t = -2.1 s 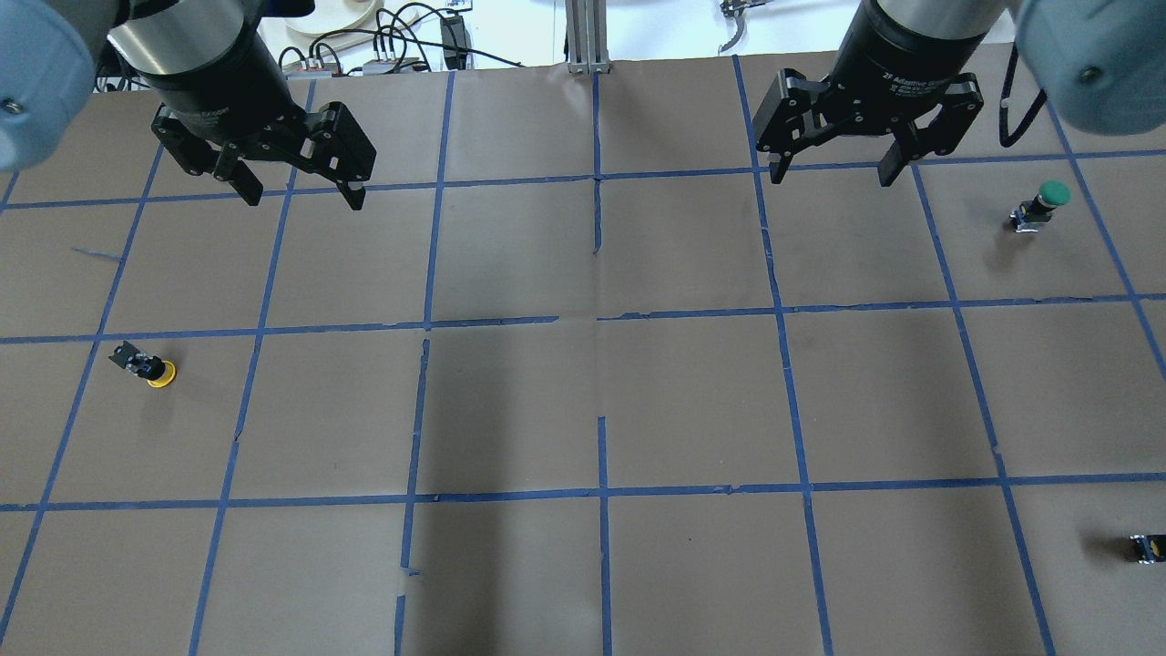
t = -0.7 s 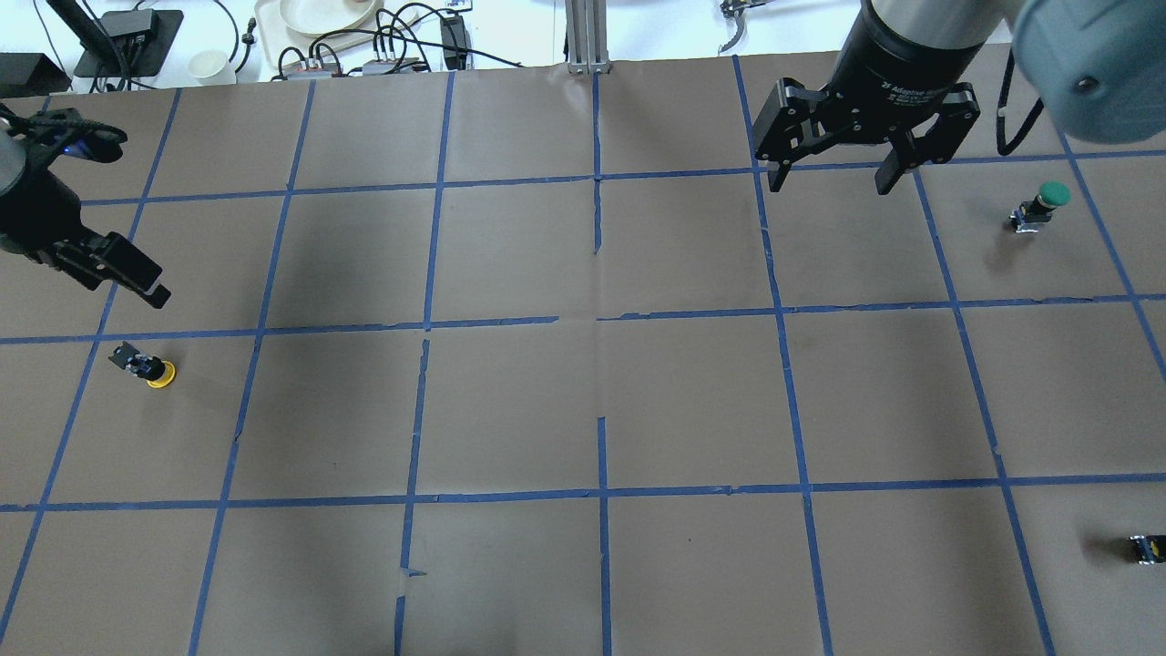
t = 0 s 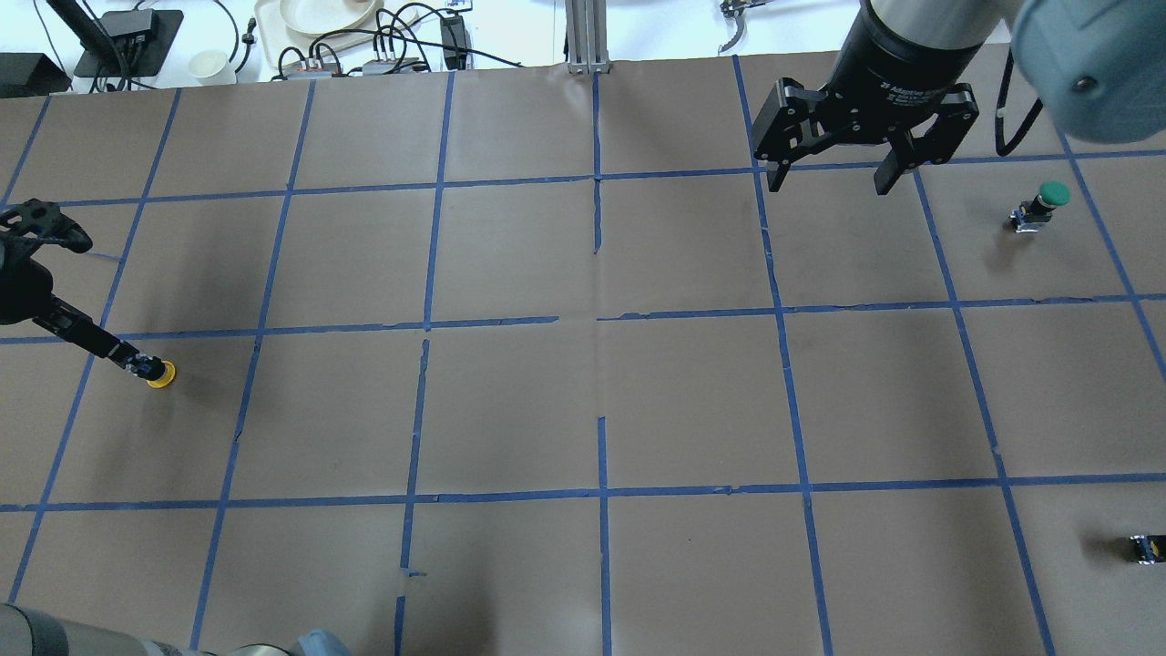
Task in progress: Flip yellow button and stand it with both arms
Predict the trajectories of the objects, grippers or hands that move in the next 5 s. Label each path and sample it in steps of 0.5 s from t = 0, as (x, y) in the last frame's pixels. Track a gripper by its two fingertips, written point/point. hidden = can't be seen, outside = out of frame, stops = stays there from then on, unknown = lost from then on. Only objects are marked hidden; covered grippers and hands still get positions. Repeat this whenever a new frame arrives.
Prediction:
yellow push button: (146, 366) (146, 366) (145, 363) (141, 351) (161, 327) (258, 278) (362, 227) (446, 197) (530, 167) (590, 143) (590, 133)
robot's left gripper: (74, 323)/(121, 352) (104, 343)/(148, 372) (121, 353)/(155, 375) (121, 347)/(141, 360) (151, 310)/(168, 319) (236, 280)/(252, 281) (356, 232)/(363, 215) (488, 185)/(490, 158) (580, 192)/(578, 162) (591, 159)/(586, 125) (593, 155)/(587, 119)
robot's right gripper: (776, 185)/(874, 188) (776, 185)/(874, 188) (776, 185)/(874, 188) (775, 184)/(874, 188) (775, 184)/(873, 188) (775, 183)/(873, 187) (789, 162)/(880, 193) (775, 127)/(840, 213) (714, 67)/(754, 188) (649, 107)/(693, 223) (637, 77)/(672, 195)

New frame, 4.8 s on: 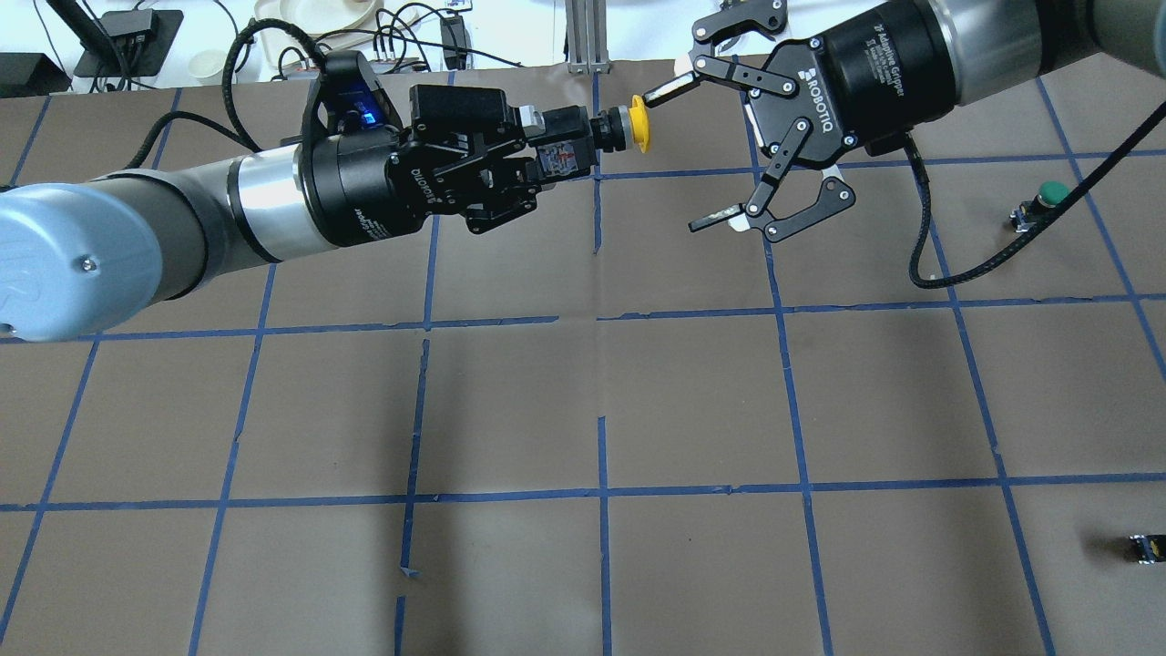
yellow push button: (590, 137) (590, 129) (590, 129) (590, 130) (590, 132) (590, 130) (613, 143) (706, 207) (818, 262) (933, 309) (1037, 347)
robot's left gripper: (592, 157)/(587, 122) (592, 149)/(586, 113) (593, 150)/(587, 114) (593, 150)/(587, 114) (593, 152)/(587, 115) (588, 163)/(576, 97) (553, 180)/(540, 95) (449, 227)/(465, 167) (316, 255)/(362, 232) (230, 247)/(298, 248) (248, 239)/(334, 251)
robot's right gripper: (642, 104)/(683, 220) (631, 62)/(662, 179) (608, 68)/(641, 183) (603, 83)/(633, 180) (602, 112)/(619, 167) (603, 107)/(620, 163) (620, 115)/(639, 169) (710, 186)/(739, 224) (800, 264)/(838, 280) (926, 316)/(960, 315) (1038, 340)/(1062, 322)

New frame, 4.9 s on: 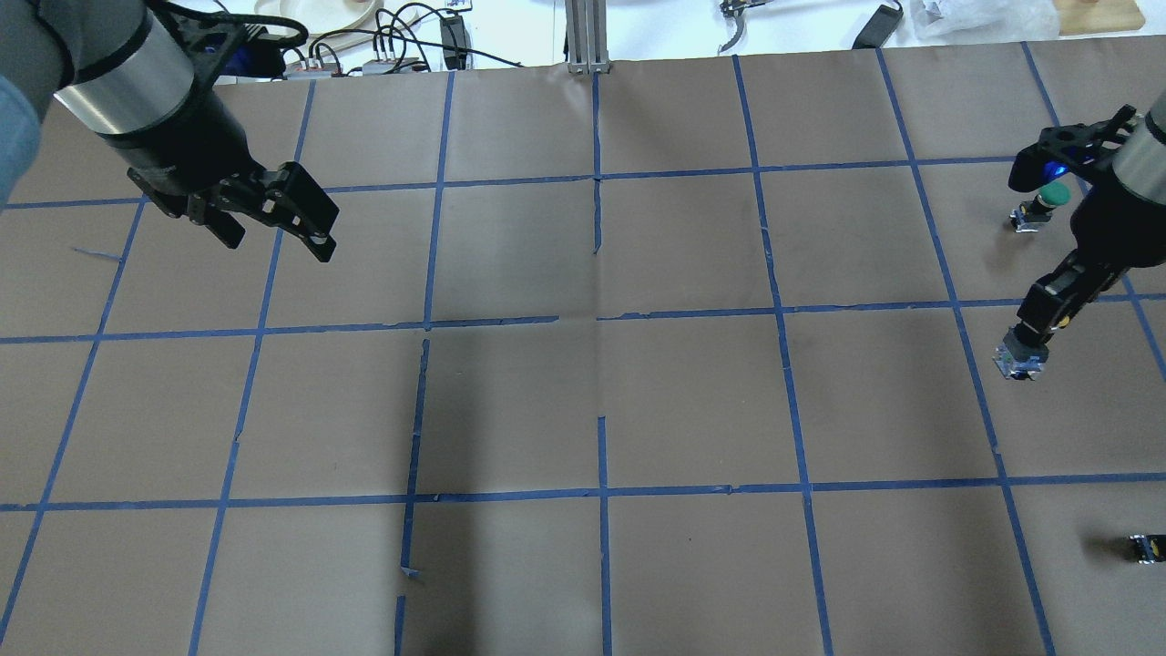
yellow push button: (1029, 348) (1073, 343) (1099, 324) (1101, 317) (1103, 333) (1103, 355) stops
robot's left gripper: (242, 241)/(326, 253) (259, 234)/(349, 247) (255, 229)/(347, 241) stops
robot's right gripper: (1024, 338)/(1049, 322) (1095, 344)/(1105, 316) (1106, 316)/(1098, 286) (1116, 320)/(1099, 291) (1117, 341)/(1097, 313) (1118, 363)/(1097, 336) (1137, 372)/(1097, 314) (1155, 321)/(1115, 256) (1100, 235)/(1069, 170) (962, 180)/(961, 115) (856, 151)/(903, 97)

